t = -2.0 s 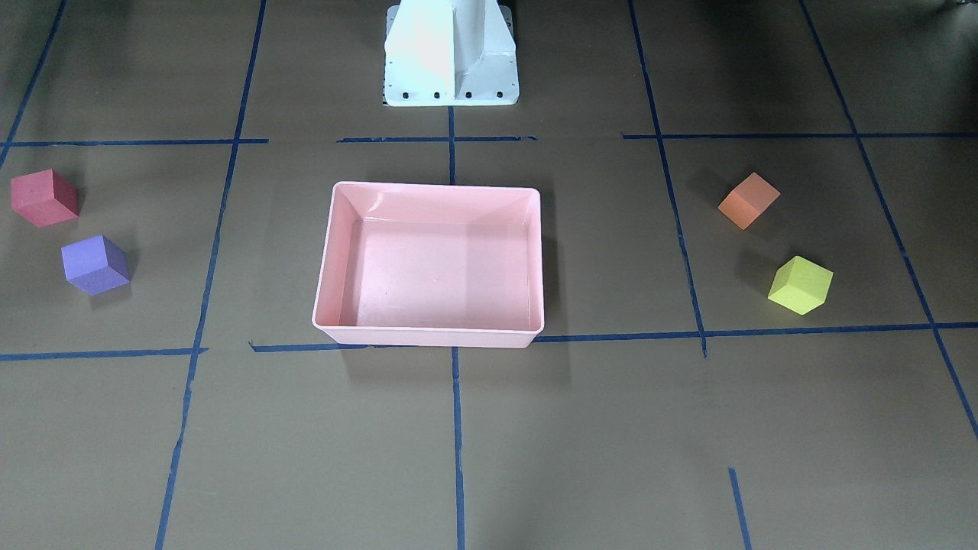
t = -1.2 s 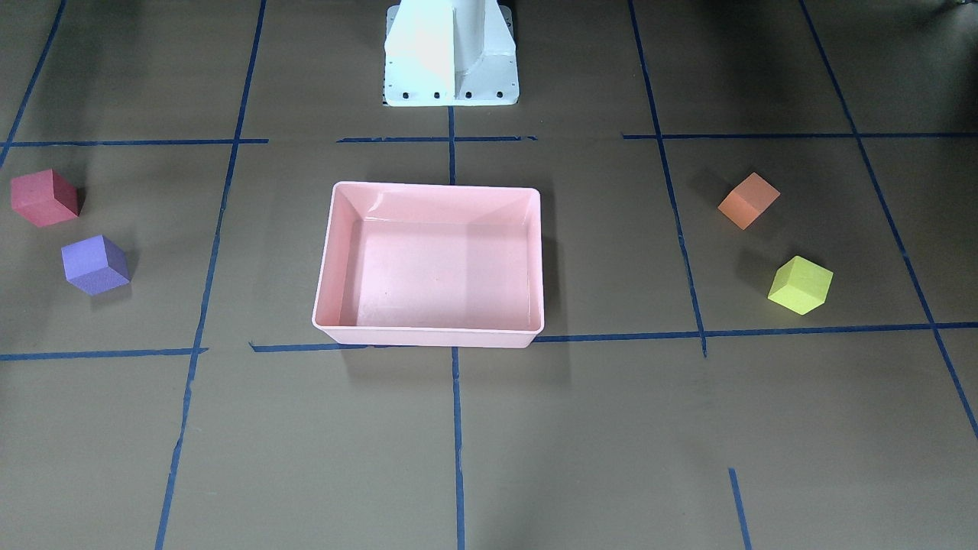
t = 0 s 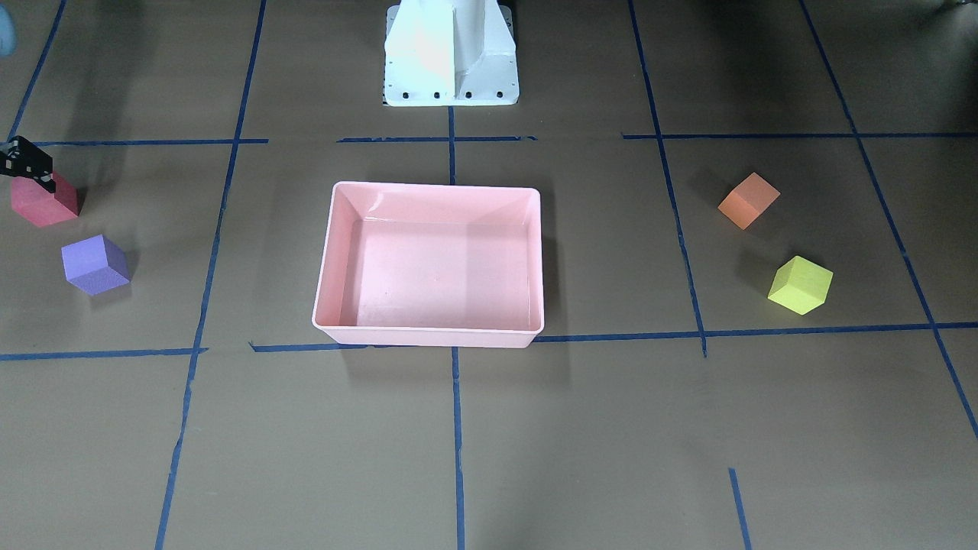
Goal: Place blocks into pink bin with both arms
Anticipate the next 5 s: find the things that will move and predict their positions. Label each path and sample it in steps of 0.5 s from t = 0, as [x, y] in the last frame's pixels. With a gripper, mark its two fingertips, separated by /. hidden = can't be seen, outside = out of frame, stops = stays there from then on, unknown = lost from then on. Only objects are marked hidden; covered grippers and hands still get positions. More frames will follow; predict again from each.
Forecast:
red block: [44, 197] [44, 197] [43, 199] [52, 203] [87, 212] [236, 219] [369, 268] [410, 295] [402, 294] stops
robot's left gripper: outside outside outside outside outside outside outside outside/[972, 167] [940, 246]/[882, 217] [893, 313]/[840, 281] [850, 317]/[798, 290]
robot's right gripper: [52, 189]/outside [59, 189]/[2, 202] [66, 189]/[12, 202] [69, 194]/[30, 203] [113, 202]/[73, 212] [259, 214]/[216, 217] [406, 222]/[359, 216] [428, 232]/[365, 222] [309, 249]/[240, 251] [108, 239]/[26, 258] outside

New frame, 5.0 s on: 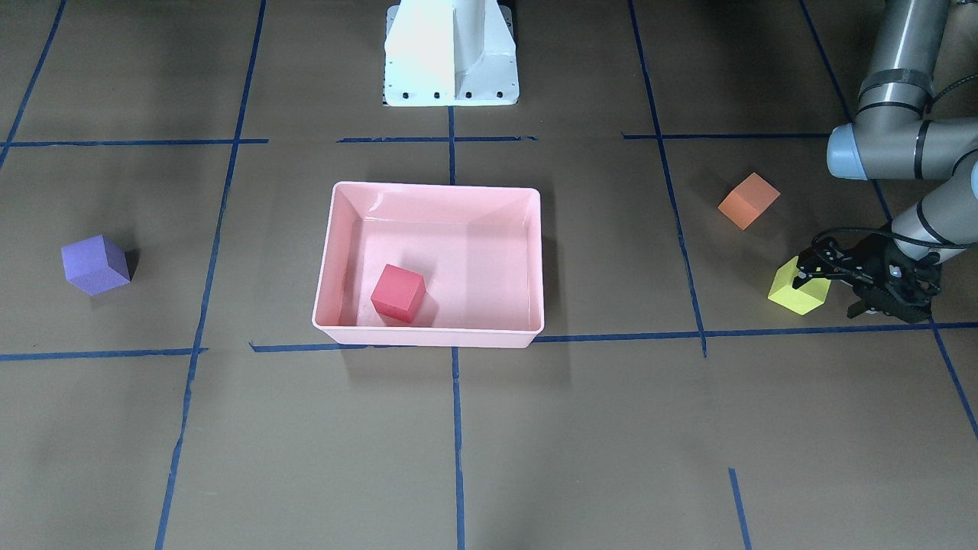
yellow block: [801, 284] [797, 282] [790, 281] [775, 280] [761, 279] [709, 272] [570, 253] [496, 258] [463, 277] [449, 284] [449, 284]
robot's left gripper: [849, 316]/[797, 289] [837, 304]/[788, 279] [808, 292]/[762, 269] [802, 290]/[759, 269] [784, 288]/[755, 273] [743, 292]/[710, 277] [602, 271]/[563, 264] [510, 235]/[447, 228] stops
robot's right gripper: outside outside outside outside outside outside outside [21, 225]/outside [88, 240]/[24, 261] [107, 245]/[48, 264] [120, 247]/[63, 265]

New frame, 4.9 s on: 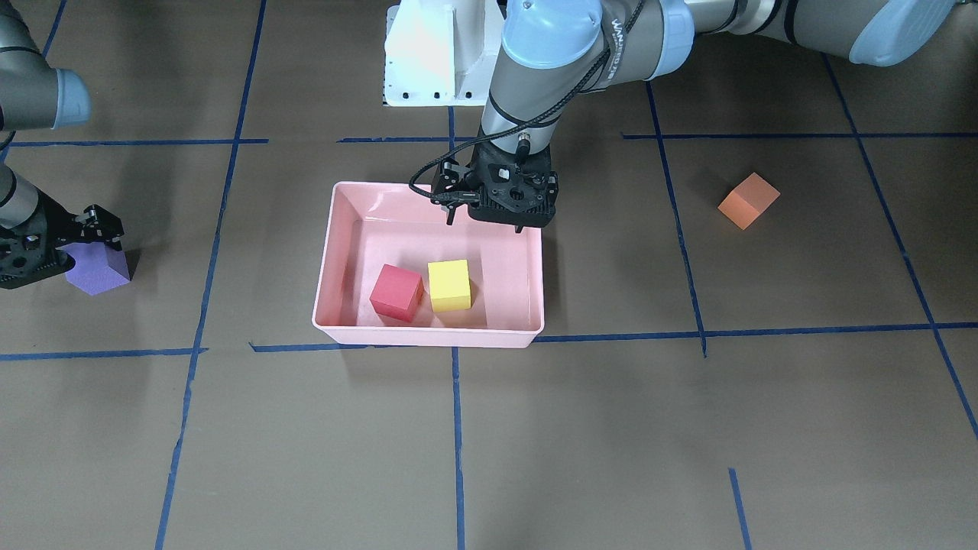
purple block: [95, 264] [107, 268] [169, 255] [257, 233] [344, 211] [356, 222] [366, 234] stops
robot's left gripper: [512, 234]/[449, 227] [516, 235]/[453, 228] [560, 233]/[501, 218] [674, 234]/[618, 207] [747, 233]/[695, 200] [755, 233]/[703, 199] [768, 231]/[717, 198] [792, 224]/[744, 193] [793, 216]/[747, 185] [776, 212]/[734, 182] [765, 211]/[725, 182]
robot's right gripper: [117, 246]/[59, 265] [127, 251]/[77, 268] [167, 267]/[129, 277] [243, 244]/[201, 248] [365, 207]/[326, 204] [398, 186]/[342, 180] [365, 177]/[305, 175] [293, 177]/[228, 185] [246, 180]/[179, 192] [235, 179]/[168, 190] [231, 177]/[164, 188]

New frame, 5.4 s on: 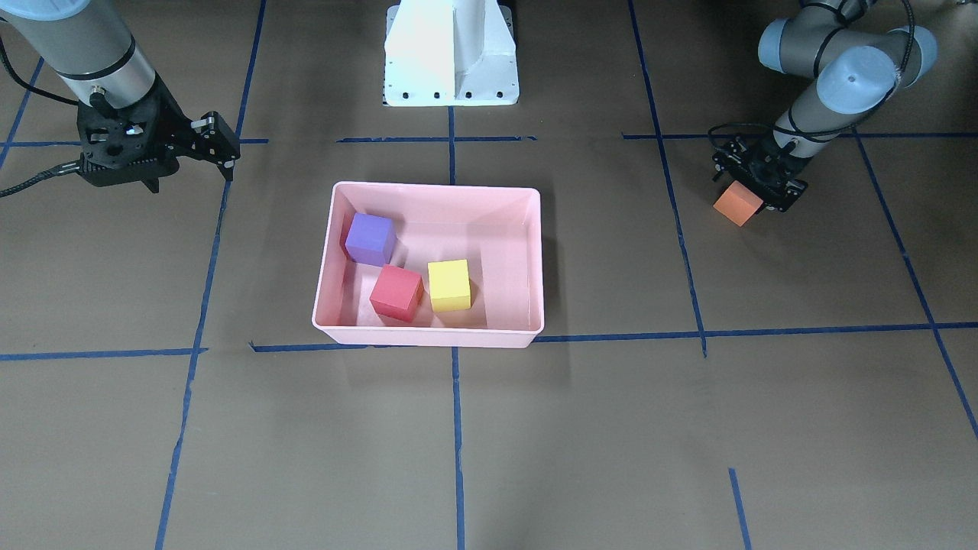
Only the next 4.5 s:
orange block: [740, 200] [726, 199] [682, 206] [623, 217] [578, 232] [541, 248] [504, 264] stops
robot's left gripper: [754, 213]/[716, 183] [734, 212]/[710, 193] [715, 225]/[692, 206] [651, 238]/[621, 221] [548, 218]/[512, 206] [517, 218]/[466, 204] [544, 217]/[484, 199] [654, 244]/[596, 220] [843, 265]/[779, 238] outside/[959, 202]
robot's right gripper: [228, 177]/[161, 187] [210, 179]/[141, 191] [139, 191]/[66, 208] [17, 187]/outside outside outside outside outside outside outside

